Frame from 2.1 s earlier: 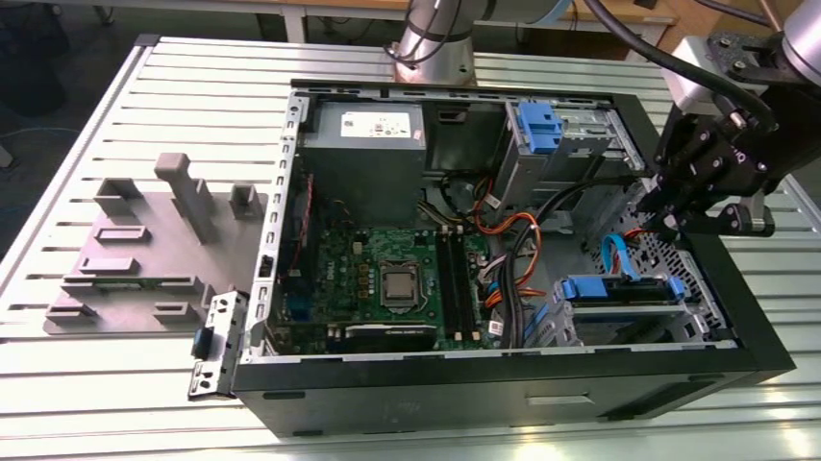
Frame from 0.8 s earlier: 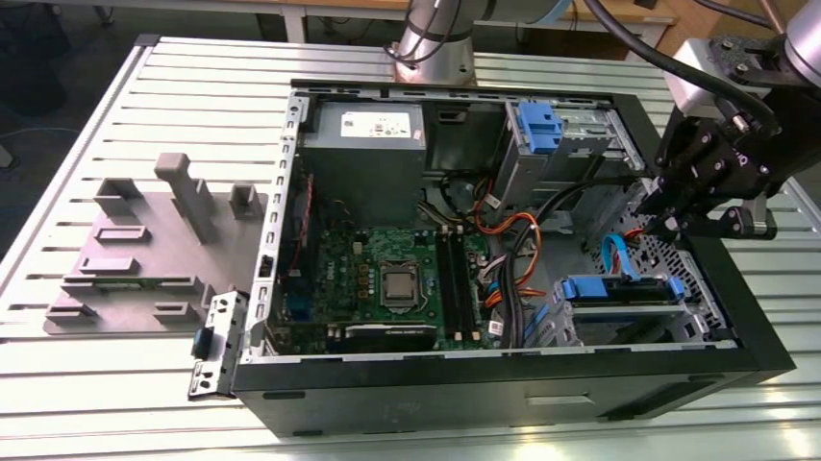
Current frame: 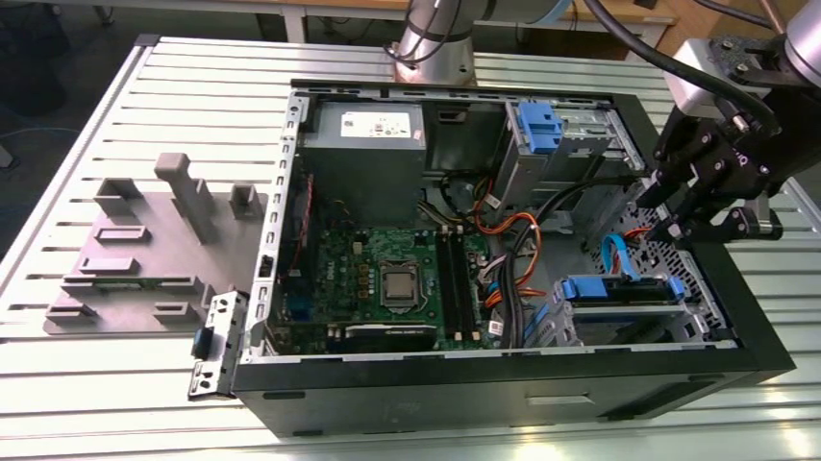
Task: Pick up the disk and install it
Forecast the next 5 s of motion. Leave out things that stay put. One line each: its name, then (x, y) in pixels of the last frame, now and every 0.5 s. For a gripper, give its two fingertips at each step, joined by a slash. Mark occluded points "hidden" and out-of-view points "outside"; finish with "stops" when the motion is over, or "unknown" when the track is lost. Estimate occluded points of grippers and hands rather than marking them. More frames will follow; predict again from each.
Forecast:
gripper: (657, 204)/(669, 234) (658, 204)/(669, 234) (663, 204)/(675, 234) (666, 204)/(678, 234) (673, 204)/(685, 234) (674, 207)/(687, 237) (669, 211)/(681, 240) (666, 213)/(678, 242) (666, 213)/(678, 243) (667, 218)/(675, 239) (668, 221)/(674, 236)

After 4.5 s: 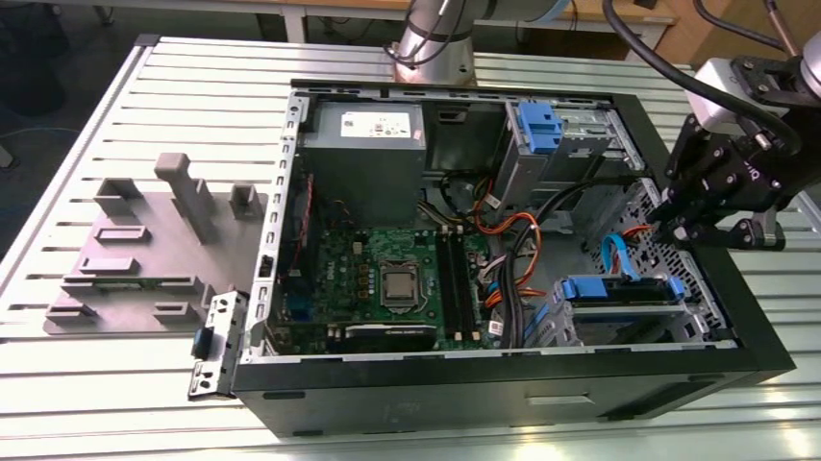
black SATA power connector with orange wires: (655, 227) (655, 227) (654, 227) (654, 227) (654, 227) (653, 228) (650, 231) (650, 234) (650, 237) (651, 240) (653, 243)
gripper: (667, 218)/(675, 239) (668, 221)/(674, 236) (669, 224)/(673, 234) (669, 225)/(673, 233) (669, 226)/(673, 233) (667, 226)/(670, 234) (665, 228)/(668, 236) (666, 231)/(669, 239) (668, 235)/(671, 243) stops

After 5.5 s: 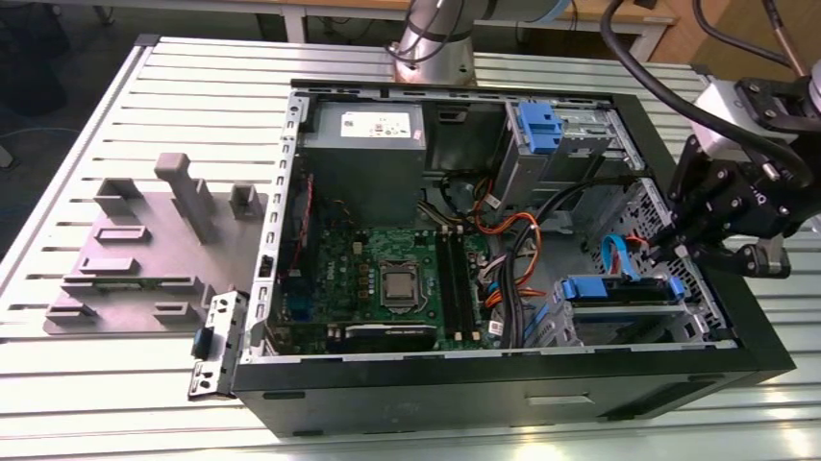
black SATA power connector with orange wires: (654, 247) (654, 250) (654, 253) (654, 256) (654, 259) (656, 263) (657, 267) stops
gripper: (672, 245)/(675, 253) (675, 249)/(678, 258) (677, 253)/(680, 262) (674, 255)/(677, 263) (672, 257)/(676, 266) (674, 262)/(678, 271) (677, 267)/(680, 276) (678, 270)/(682, 280) stops

